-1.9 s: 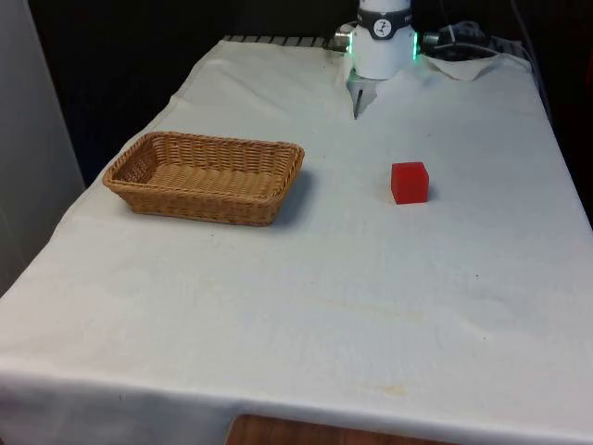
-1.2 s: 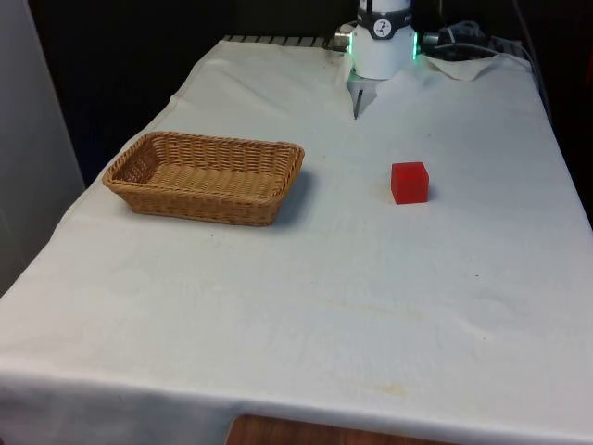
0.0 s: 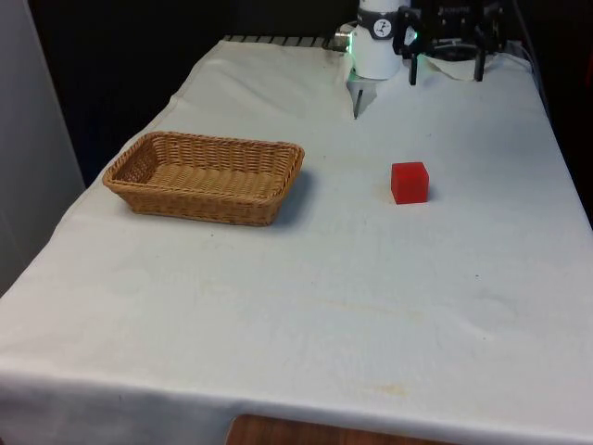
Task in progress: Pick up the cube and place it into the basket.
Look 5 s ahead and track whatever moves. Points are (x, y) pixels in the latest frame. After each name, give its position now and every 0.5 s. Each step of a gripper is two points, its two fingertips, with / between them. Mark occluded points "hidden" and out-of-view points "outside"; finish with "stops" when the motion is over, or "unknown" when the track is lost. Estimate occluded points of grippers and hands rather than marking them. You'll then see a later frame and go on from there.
red cube: (410, 183) (410, 183) (410, 183) (410, 183) (410, 183) (409, 183) (407, 182) (407, 176) (405, 160) (389, 148) (362, 135)
black two-finger gripper: (412, 83)/(478, 80) (415, 115)/(478, 110) (406, 139)/(467, 134) (385, 156)/(444, 152) (381, 173)/(439, 168) (379, 187)/(433, 183) (388, 190)/(425, 187) (388, 184)/(425, 181) (385, 168)/(424, 166) (369, 155)/(409, 154) (341, 143)/(382, 143)

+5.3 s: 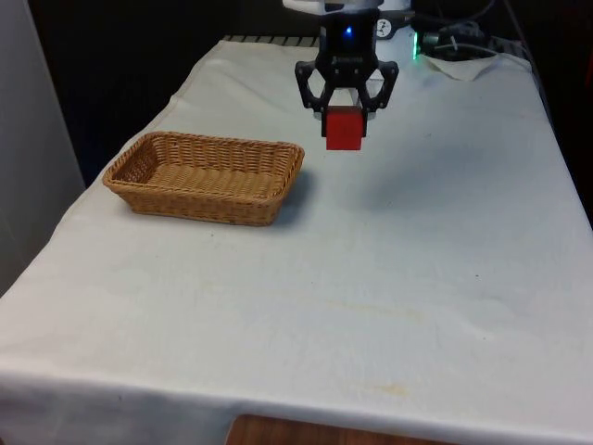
red cube: (344, 128) (308, 121) (273, 118) (238, 116) (216, 125) (204, 144) (201, 164) (200, 171) stops
black two-finger gripper: (323, 135)/(364, 135) (287, 128)/(327, 130) (253, 125)/(293, 128) (218, 121)/(258, 126) (196, 130)/(236, 136) (185, 148)/(223, 154) (182, 167)/(219, 173) (179, 172)/(221, 179) (174, 173)/(224, 181) (168, 159)/(226, 169) (164, 136)/(223, 145)

